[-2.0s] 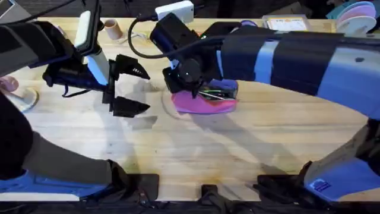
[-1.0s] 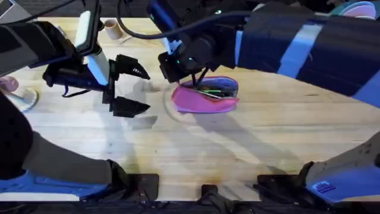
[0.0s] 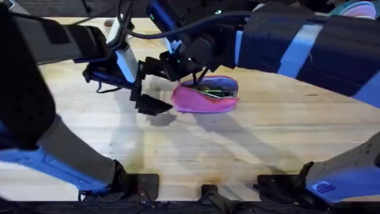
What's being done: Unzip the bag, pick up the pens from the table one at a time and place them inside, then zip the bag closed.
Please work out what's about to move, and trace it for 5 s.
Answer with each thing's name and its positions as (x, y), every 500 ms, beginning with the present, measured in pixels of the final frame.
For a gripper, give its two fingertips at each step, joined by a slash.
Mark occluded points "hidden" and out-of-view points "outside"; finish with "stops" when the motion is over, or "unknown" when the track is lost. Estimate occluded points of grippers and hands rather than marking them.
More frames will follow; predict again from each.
robot's left gripper: (174, 79)/(173, 104) (183, 85)/(182, 94) (183, 89)/(183, 89) (183, 90)/(183, 90) (183, 89)/(183, 90) (183, 86)/(183, 93) (182, 77)/(181, 99) (158, 65)/(160, 90) (150, 65)/(151, 94) stops
robot's right gripper: (175, 67)/(175, 67) (176, 67)/(176, 67) (191, 70)/(191, 70) (241, 52)/(241, 52) (223, 50)/(243, 48) (223, 42)/(252, 38) (223, 41)/(252, 37) (217, 47)/(246, 41) (196, 61)/(226, 53) (188, 67)/(218, 66) (184, 79)/(211, 78)

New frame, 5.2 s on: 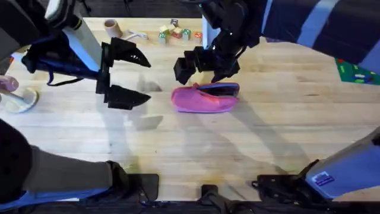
robot's left gripper: (150, 65)/(151, 94) (150, 65)/(151, 94) (150, 65)/(151, 94) (150, 65)/(151, 94) (163, 72)/(161, 98) (185, 78)/(180, 102) (185, 88)/(185, 89) stops
robot's right gripper: (184, 80)/(211, 79) (191, 85)/(198, 84) (194, 84)/(194, 84) (192, 77)/(192, 77) (192, 76)/(192, 76) (191, 76)/(191, 76) (191, 75)/(192, 75) (211, 73)/(211, 73) (237, 67)/(237, 67) (246, 69)/(246, 69) (247, 77)/(248, 77)

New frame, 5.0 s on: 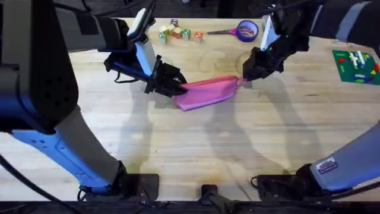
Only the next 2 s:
robot's left gripper: (188, 88)/(188, 88) (186, 89)/(186, 89) (187, 84)/(185, 94) (186, 78)/(182, 101) (171, 48)/(171, 78)
robot's right gripper: (247, 77)/(248, 77) (252, 67)/(278, 71) (269, 55)/(300, 58) (267, 54)/(298, 58) (281, 53)/(316, 52)

